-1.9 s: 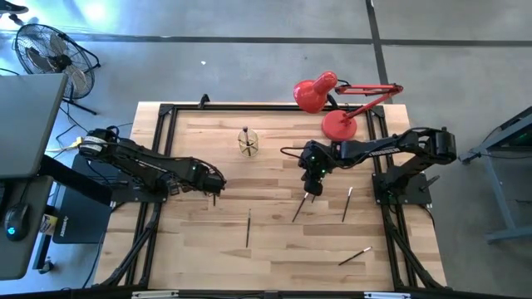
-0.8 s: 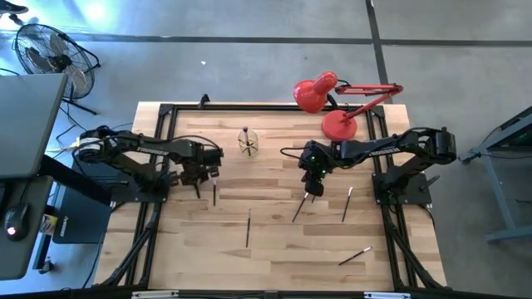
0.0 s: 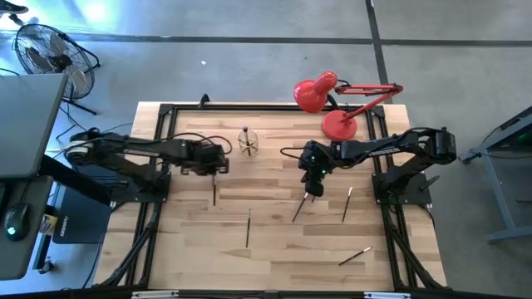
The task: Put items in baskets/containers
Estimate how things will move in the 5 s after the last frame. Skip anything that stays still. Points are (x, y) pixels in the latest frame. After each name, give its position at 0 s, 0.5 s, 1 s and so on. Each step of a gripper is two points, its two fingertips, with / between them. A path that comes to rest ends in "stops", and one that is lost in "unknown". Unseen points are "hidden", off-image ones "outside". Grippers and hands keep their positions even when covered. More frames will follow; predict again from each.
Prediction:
thick black makeup brush: (212, 167) (228, 138) (239, 124) (242, 125) (243, 132) (245, 135) (245, 137) stops
robot's left gripper: (214, 170)/(215, 170) (230, 130)/(231, 131) (243, 124)/(244, 125) (241, 122)/(241, 124) (243, 128)/(243, 130) (243, 125)/(243, 129) (242, 120)/(242, 125) (251, 154)/(251, 154) (253, 185)/(253, 185) (241, 193)/(241, 193) (230, 198)/(230, 198)
robot's right gripper: (300, 182)/(300, 182) (296, 178)/(296, 178) (284, 161)/(284, 161) (283, 154)/(283, 154) (282, 151)/(282, 151) (281, 150)/(281, 150) (281, 151)/(281, 150) (289, 175)/(289, 174) (291, 175)/(291, 174) (295, 188)/(295, 188) (301, 185)/(301, 185)

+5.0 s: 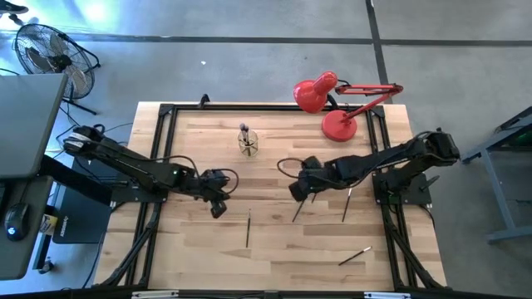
thin black makeup brush: (301, 206) (301, 206) (301, 206) (301, 206) (301, 206) (301, 206) (300, 206) (298, 207) (295, 206) (287, 199) (274, 189)
robot's left gripper: (230, 198)/(230, 198) (224, 200)/(224, 200) (221, 201)/(221, 201) (220, 201)/(220, 201) (219, 201)/(219, 201) (218, 201)/(218, 201) (218, 201)/(218, 201) (222, 201)/(222, 201) (238, 196)/(239, 198) (252, 198)/(254, 204) (265, 187)/(266, 194)
robot's right gripper: (301, 185)/(301, 185) (305, 190)/(305, 190) (311, 187)/(311, 187) (310, 189)/(311, 190) (307, 186)/(311, 186) (308, 187)/(312, 188) (306, 187)/(310, 187) (291, 185)/(291, 185) (283, 188)/(283, 188) (279, 178)/(279, 178) (268, 174)/(268, 174)

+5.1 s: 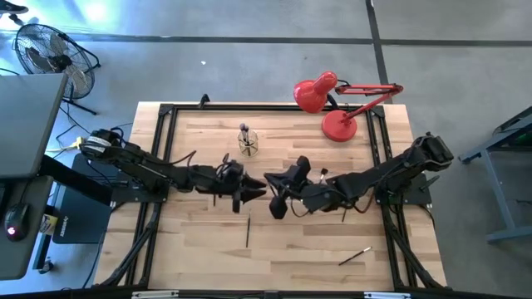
thin black makeup brush: (272, 188) (269, 184) (269, 181) (269, 181) (269, 181) (268, 183) (266, 176) (258, 145) (253, 130) (250, 130) (250, 134)
robot's left gripper: (266, 185)/(266, 191) (271, 179)/(271, 186) (271, 178)/(271, 184) (271, 174)/(271, 180) (271, 179)/(271, 179) (271, 180)/(271, 180) (269, 173)/(269, 173) (264, 136)/(264, 137) (254, 123)/(254, 123) (256, 124)/(256, 124) (256, 123)/(257, 127)
robot's right gripper: (265, 174)/(265, 174) (265, 169)/(265, 169) (265, 165)/(265, 165) (265, 165)/(265, 165) (264, 166)/(264, 166) (266, 172)/(266, 171) (308, 180)/(311, 176) (314, 194)/(317, 190) (310, 169)/(314, 166) (310, 155)/(314, 152) (310, 153)/(314, 151)

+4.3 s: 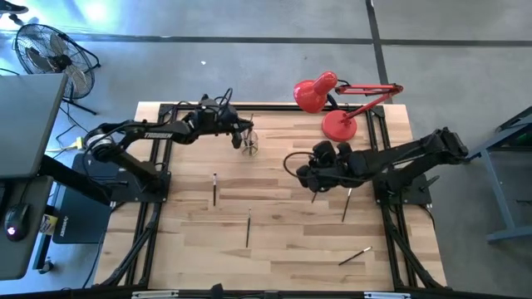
thin black makeup brush: (250, 129) (250, 132) (250, 136) stops
robot's left gripper: (253, 124)/(253, 124) (256, 124)/(256, 126) (255, 122)/(257, 126) (247, 108)/(249, 113) (242, 148)/(245, 152) (217, 164)/(217, 164) (211, 163)/(211, 164) (210, 164)/(216, 166) (211, 169)/(219, 171) stops
robot's right gripper: (309, 157)/(314, 154) (310, 154)/(314, 152) (310, 153)/(314, 150) (310, 162)/(314, 159) (310, 178)/(313, 174) (305, 191)/(308, 187) stops

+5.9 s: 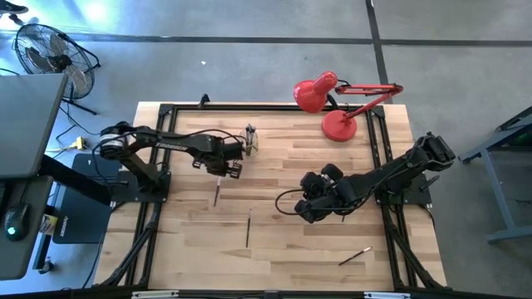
thin black makeup brush: (218, 189) (231, 170) (245, 145) (245, 128) (241, 128) (244, 136) (246, 140) stops
robot's left gripper: (221, 172)/(221, 172) (231, 150)/(232, 150) (248, 126)/(248, 126) (245, 107)/(245, 107) (240, 116)/(240, 116) (242, 120)/(242, 120) (242, 117)/(243, 123) (246, 98)/(247, 106) (263, 131)/(264, 133) (242, 167)/(242, 167) (230, 179)/(230, 179)
robot's right gripper: (304, 187)/(307, 183) (311, 189)/(314, 187) (312, 197)/(312, 196) (312, 184)/(312, 184) (313, 170)/(313, 170) (313, 161)/(313, 161) (311, 159)/(311, 159) (311, 159)/(312, 159) (309, 166)/(309, 166) stops

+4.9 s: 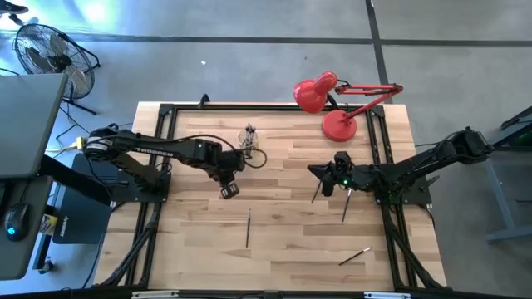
thin black makeup brush: (347, 204) (347, 204) (347, 204) (347, 204) (347, 204) (347, 204) (346, 204) (346, 203) (337, 197) (326, 182) (316, 167)
robot's left gripper: (232, 179)/(232, 179) (213, 174)/(213, 174) (211, 166)/(211, 166) (213, 167)/(213, 167) stops
robot's right gripper: (307, 168)/(307, 168) (298, 169)/(298, 169) (321, 185)/(322, 184) (343, 189)/(349, 190) (348, 189)/(353, 190) (349, 185)/(353, 186) (349, 187)/(353, 188) (348, 187)/(349, 187) (342, 184)/(342, 184) (328, 167)/(328, 167) (302, 143)/(302, 143)

